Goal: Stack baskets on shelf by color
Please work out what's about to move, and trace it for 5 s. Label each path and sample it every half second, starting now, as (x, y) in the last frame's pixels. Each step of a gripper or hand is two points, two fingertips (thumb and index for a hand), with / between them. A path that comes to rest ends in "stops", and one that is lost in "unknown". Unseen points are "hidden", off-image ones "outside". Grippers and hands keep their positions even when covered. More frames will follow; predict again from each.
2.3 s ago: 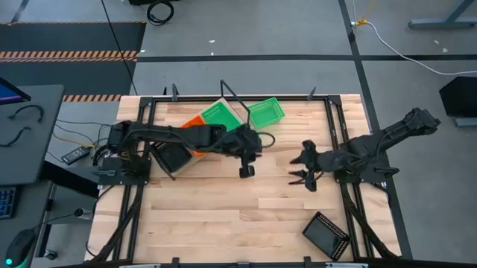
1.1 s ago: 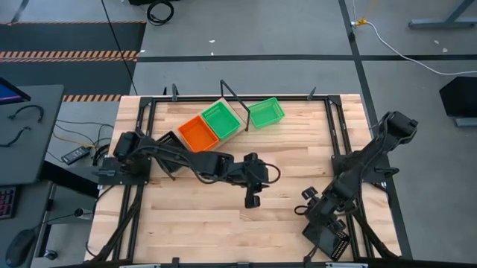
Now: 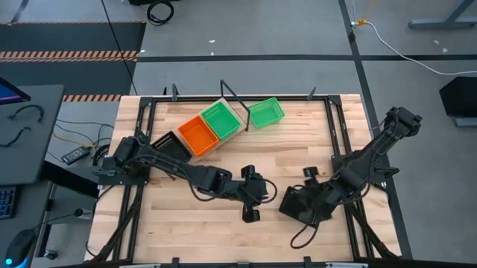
black plastic basket: (300, 206) (301, 206) (293, 203) (277, 193) (266, 187) (264, 186) (260, 184) (247, 183) (233, 185) (225, 185) (224, 183)
robot's left gripper: (267, 193)/(268, 197) (277, 205)/(277, 209) (274, 205)/(275, 209) (262, 184)/(263, 188) (275, 189)/(277, 194) (278, 183)/(285, 191) (274, 185)/(281, 194) (250, 185)/(258, 193) (226, 183)/(234, 191) (245, 180)/(253, 188) (243, 189)/(251, 196)
robot's right gripper: (301, 201)/(298, 191) (329, 224)/(325, 215) (320, 224)/(317, 216) (287, 201)/(285, 193) (305, 193)/(305, 184) (308, 185)/(307, 176) stops

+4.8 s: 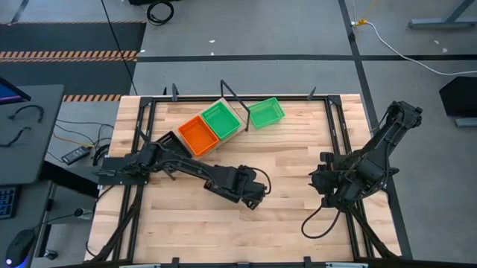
black plastic basket: (224, 184) (224, 182) (227, 180) (225, 177) (221, 176) (197, 167) (183, 157) (177, 149) (173, 145) (173, 148) (172, 149)
robot's left gripper: (239, 185)/(247, 193) (233, 189)/(240, 196) (236, 199)/(237, 200) (228, 195)/(228, 195) (226, 199)/(226, 199) (207, 188)/(208, 188) (187, 174)/(187, 174) (184, 164)/(184, 164) (178, 161)/(179, 161) (176, 159)/(179, 164) (183, 158)/(189, 166)
robot's right gripper: (309, 184)/(309, 175) (309, 185)/(309, 176) (309, 184)/(309, 175) (309, 184)/(308, 175) (308, 184)/(308, 176) (309, 185)/(309, 177) (309, 186)/(308, 177) (308, 186)/(308, 177) (308, 186)/(307, 177) (306, 184)/(306, 175) (294, 166)/(296, 158)

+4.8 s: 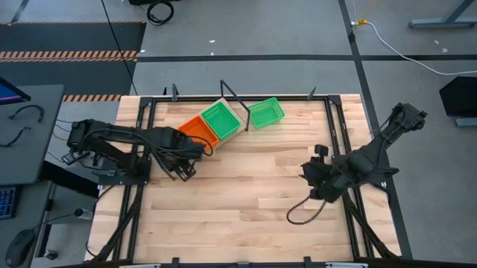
green plastic basket: (266, 112) (266, 112) (266, 112) (267, 115) (268, 118) (282, 124) (272, 158) (271, 174) (270, 180) stops
robot's left gripper: (176, 161)/(182, 168) (184, 159)/(190, 167) (201, 154)/(207, 162) (214, 153)/(219, 161) (214, 153)/(218, 162) (212, 155)/(216, 163) (212, 155)/(216, 163) (223, 159)/(225, 168) (211, 162)/(213, 170) (208, 170)/(211, 179) (207, 174)/(209, 183)
robot's right gripper: (300, 176)/(301, 167) (286, 160)/(287, 152) (276, 130)/(278, 122) (269, 127)/(269, 120) (269, 132)/(269, 125) (278, 135)/(278, 134) (278, 165)/(278, 165) (277, 184)/(273, 178) (266, 188)/(266, 178) (267, 199)/(270, 192) (257, 203)/(260, 195)

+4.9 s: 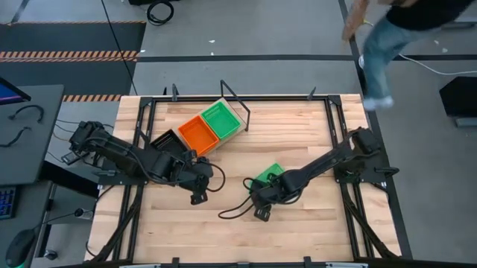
green plastic basket: (268, 182) (270, 173) (252, 160) (233, 146) (225, 127) (221, 116) stops
robot's left gripper: (207, 173)/(209, 182) (206, 178)/(209, 187) (204, 184)/(207, 192) (204, 184)/(207, 193) (207, 174)/(210, 182) (206, 165)/(211, 173) stops
robot's right gripper: (258, 205)/(261, 197) (262, 196)/(263, 190) (263, 193)/(263, 192) (246, 164)/(246, 164) (239, 134)/(239, 134) (232, 130)/(232, 130) (232, 127)/(232, 126) (233, 128)/(231, 125) (232, 127)/(230, 123) (234, 129)/(229, 122) (233, 141)/(228, 133)

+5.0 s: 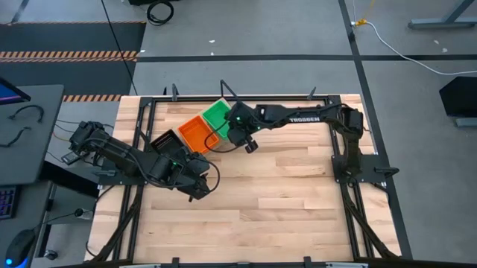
robot's left gripper: (204, 166)/(208, 174) (204, 166)/(208, 174) (204, 166)/(208, 174) (204, 166)/(208, 174) (217, 160)/(220, 169) (246, 149)/(246, 149) (247, 139)/(247, 139) (213, 146)/(213, 146) (188, 148)/(188, 148) (179, 153)/(179, 153) (184, 153)/(184, 153)
robot's right gripper: (233, 141)/(228, 133) (226, 140)/(223, 132) (221, 136)/(218, 128) (222, 138)/(219, 130) (250, 146)/(249, 137) (275, 142)/(276, 134) (289, 143)/(289, 142) (298, 147)/(298, 146) (298, 152)/(298, 151) (296, 154)/(296, 153) (295, 155)/(295, 154)

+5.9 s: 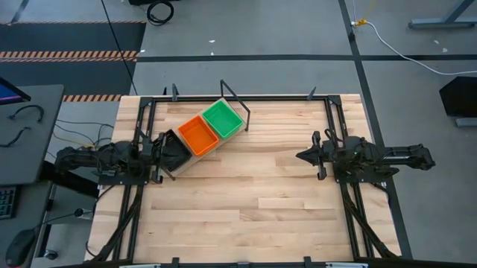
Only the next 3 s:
human hand: outside outside outside (3, 261)/(15, 247) (2, 246)/(21, 231) stops

